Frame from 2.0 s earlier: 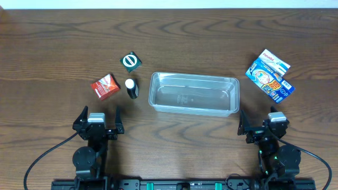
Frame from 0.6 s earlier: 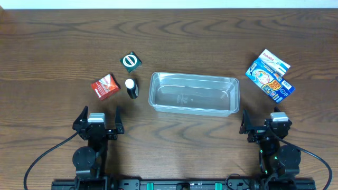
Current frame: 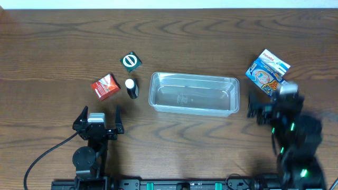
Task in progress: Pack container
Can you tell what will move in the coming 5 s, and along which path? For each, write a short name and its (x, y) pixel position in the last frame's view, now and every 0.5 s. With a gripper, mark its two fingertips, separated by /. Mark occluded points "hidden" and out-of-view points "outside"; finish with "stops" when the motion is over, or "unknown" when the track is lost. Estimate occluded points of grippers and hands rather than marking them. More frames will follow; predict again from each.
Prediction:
blue printed box: (270, 80) (270, 80) (270, 80) (270, 80) (270, 80) (271, 79) (271, 79) (274, 74) (269, 59) (247, 50) hidden
robot's right gripper: (250, 90)/(282, 85) (251, 70)/(280, 68) (273, 74)/(299, 79) (270, 72)/(295, 72) (270, 76)/(284, 75) (271, 77)/(281, 77) (275, 77)/(277, 77) (276, 77)/(276, 77) (286, 51)/(286, 51) (244, 54)/(244, 54) (223, 73)/(223, 73)

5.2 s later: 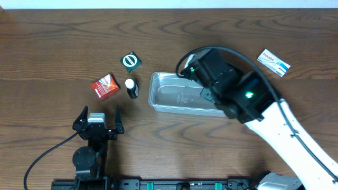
robot's right gripper: (217, 75)/(217, 75) (208, 82)/(208, 82) (199, 87)/(199, 87) (189, 94)/(189, 94) (197, 90)/(197, 90) (205, 89)/(205, 89) (211, 87)/(211, 87) (209, 89)/(210, 82) (208, 89)/(211, 80) (188, 94)/(204, 82) (191, 79)/(205, 77)

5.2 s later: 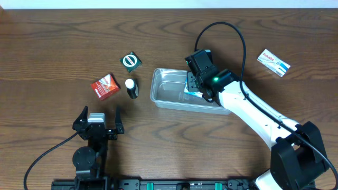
blue printed box: (208, 89) (207, 90) (204, 97) (204, 97) (204, 97) (204, 97) (204, 97) (206, 97) (207, 97) (210, 97) (210, 97)
robot's right gripper: (192, 79)/(206, 78) (192, 81)/(204, 81) (181, 97)/(194, 96) (175, 95)/(187, 94) (177, 98)/(186, 98) (171, 89)/(178, 89) (168, 92)/(174, 92) (176, 94)/(181, 94) (174, 93)/(185, 93) (172, 91)/(186, 90) (192, 62)/(211, 61)

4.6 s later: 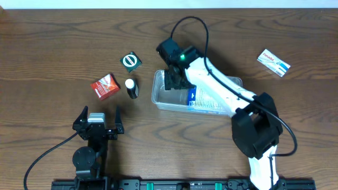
white Panadol box: (274, 63) (274, 63) (274, 63) (276, 63) (277, 64) (273, 60) (257, 54) (226, 61) (216, 81) (215, 88) (213, 94)
robot's right gripper: (170, 85)/(184, 85) (227, 49)/(247, 51) (279, 43)/(298, 46) (266, 59)/(282, 54) (270, 67)/(284, 62) (273, 67)/(280, 65) (254, 42)/(262, 38) (220, 69)/(226, 62) (215, 91)/(219, 79) (214, 94)/(216, 86) (205, 66)/(227, 50)

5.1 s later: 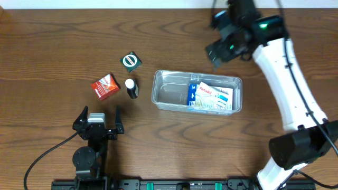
robot's left gripper: (89, 102)/(119, 104) (89, 102)/(119, 104) (96, 103)/(125, 109) (95, 78)/(124, 83) (88, 78)/(113, 82) (92, 68)/(113, 82) (104, 67)/(122, 84) (95, 54)/(114, 73) (94, 66)/(111, 81) (98, 73)/(114, 87) (99, 73)/(115, 86)
robot's right gripper: (210, 56)/(235, 43) (261, 37)/(291, 37) (266, 37)/(295, 38) stops

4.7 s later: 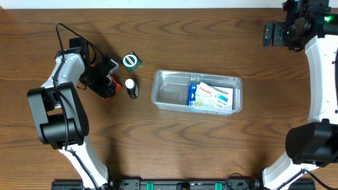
small red box: (107, 87) (107, 87) (105, 86) (104, 89) (100, 63) (139, 74) (178, 85) (178, 88) (177, 91) stops
robot's left gripper: (99, 74)/(115, 87) (100, 74)/(114, 86) (100, 78)/(115, 83) (100, 86)/(115, 85) (98, 57)/(115, 56) (158, 56)/(175, 61) (181, 79)/(196, 82) (179, 85)/(194, 86) (174, 91)/(189, 92) (176, 88)/(191, 89) (176, 88)/(191, 88)

